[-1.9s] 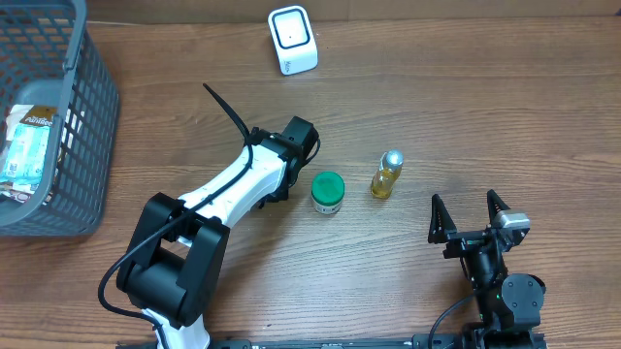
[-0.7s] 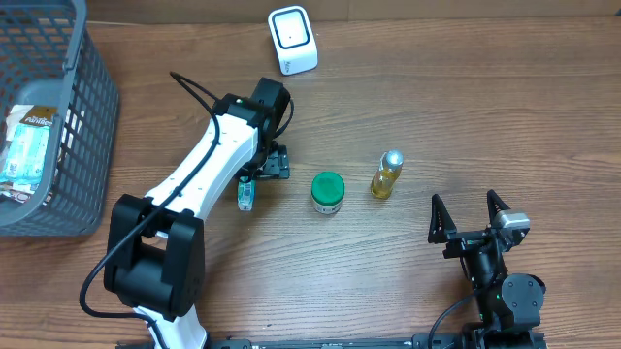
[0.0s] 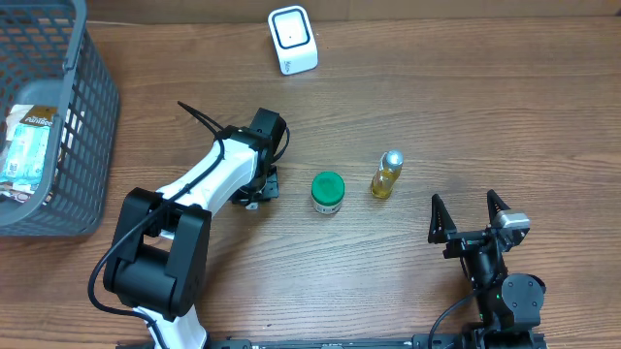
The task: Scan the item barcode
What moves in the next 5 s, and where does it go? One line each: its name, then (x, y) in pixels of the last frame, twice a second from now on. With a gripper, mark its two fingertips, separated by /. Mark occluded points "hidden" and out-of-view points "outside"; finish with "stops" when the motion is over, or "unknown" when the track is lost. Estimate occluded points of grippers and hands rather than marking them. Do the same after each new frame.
small teal and white box: (250, 190) (255, 190) (278, 191) (292, 193) (295, 194) stops
robot's left gripper: (242, 197)/(257, 196) (248, 188)/(261, 187) (273, 189)/(282, 188) (287, 191)/(299, 191) (289, 192)/(303, 192) (281, 194)/(303, 192) (278, 175)/(306, 172) (273, 156)/(306, 154) (175, 61)/(231, 58) outside/(57, 27) outside

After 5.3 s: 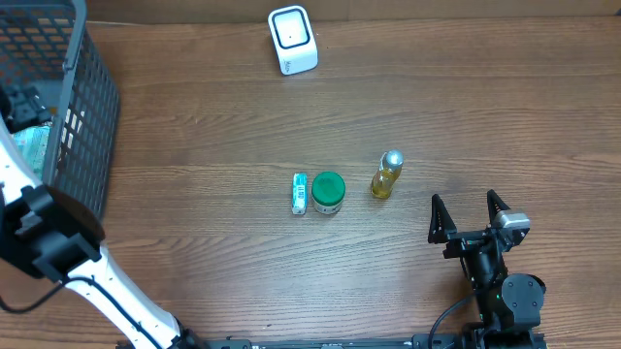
beige and brown snack pouch: (36, 154) (36, 154) (36, 154) (36, 154) (36, 154) (36, 154) (35, 154) (32, 142) (6, 90) (84, 89) (215, 106)
teal soft packet: (26, 155) (26, 155) hidden hidden hidden (29, 155) (30, 155) (29, 147) (7, 99) (83, 114) (208, 128)
robot's left gripper: outside/(40, 122) (14, 161)/(64, 145) (13, 162)/(63, 148) (10, 153)/(62, 144) (8, 150)/(61, 143) (11, 163)/(60, 151) (32, 160)/(50, 155) (34, 153)/(52, 146) outside (77, 101)/(96, 87) (216, 111)/(237, 106)

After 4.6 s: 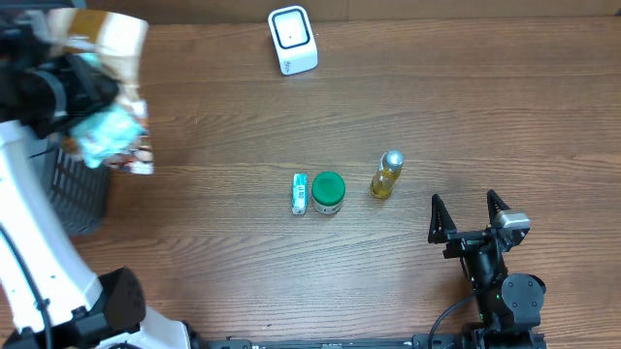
beige and brown snack pouch: (105, 92) (243, 110) (255, 161) (257, 186) (257, 186) (258, 188) (259, 188) (259, 187) (259, 187) (262, 189) (265, 188)
teal soft packet: (103, 121) (234, 130) (259, 172) (264, 194) (265, 195) (267, 195) (266, 191) (213, 171) (209, 178) (213, 188) (218, 189)
robot's left gripper: (111, 102)/(130, 90) (232, 118)/(253, 114) (245, 167)/(264, 161) (247, 190)/(264, 183) (246, 190)/(266, 182) (244, 191)/(268, 182) (248, 181)/(260, 176) (193, 157)/(207, 153) (192, 166)/(206, 166) (199, 174)/(215, 174) (204, 175)/(220, 174)

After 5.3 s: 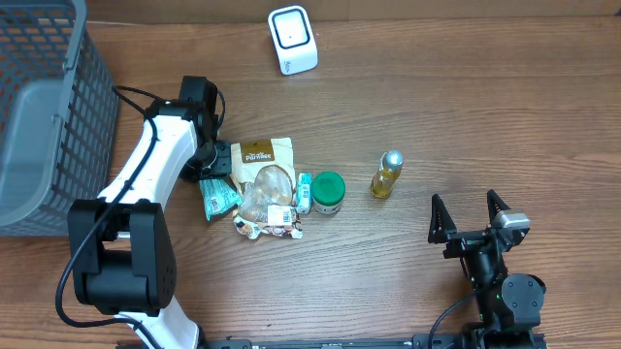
teal soft packet: (218, 189) (215, 189) (203, 192) (202, 192) (202, 192) (202, 192) (202, 192) (202, 192) (204, 191) (207, 188) (213, 186)
robot's left gripper: (204, 176)/(219, 175) (200, 177)/(218, 175) (183, 180)/(227, 176) (183, 175)/(229, 162) (213, 169)/(213, 169) (196, 180)/(205, 175) (188, 175)/(195, 170) (194, 177)/(204, 170) (201, 182)/(208, 176) (206, 174)/(208, 172) (209, 180)/(209, 180)

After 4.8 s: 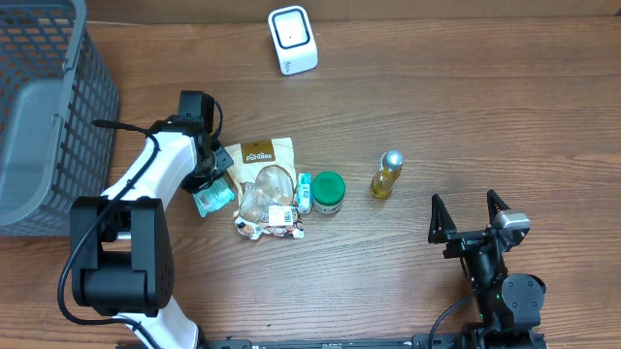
teal soft packet: (210, 187) (217, 184) (217, 182) (219, 177) (220, 173) (221, 172) (221, 172) (220, 172) (213, 174) (209, 176) (207, 177)
robot's left gripper: (211, 176)/(212, 176) (201, 176)/(202, 175) (185, 185)/(211, 168) (189, 187)/(202, 179) (192, 182)/(210, 171) (195, 184)/(211, 175) (200, 178)/(222, 166) (197, 183)/(217, 171) (191, 187)/(204, 179) (180, 187)/(192, 177) (183, 191)/(197, 178)

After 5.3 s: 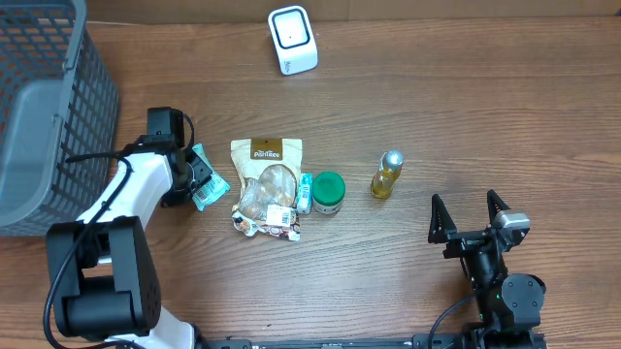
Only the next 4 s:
robot's left gripper: (186, 191)/(199, 180) (196, 182)/(201, 177) (192, 185)/(205, 173) (201, 182)/(201, 181) (188, 181)/(188, 181) (199, 180)/(199, 180) (190, 181)/(213, 178) (161, 110)/(211, 99) (161, 111)/(211, 99)

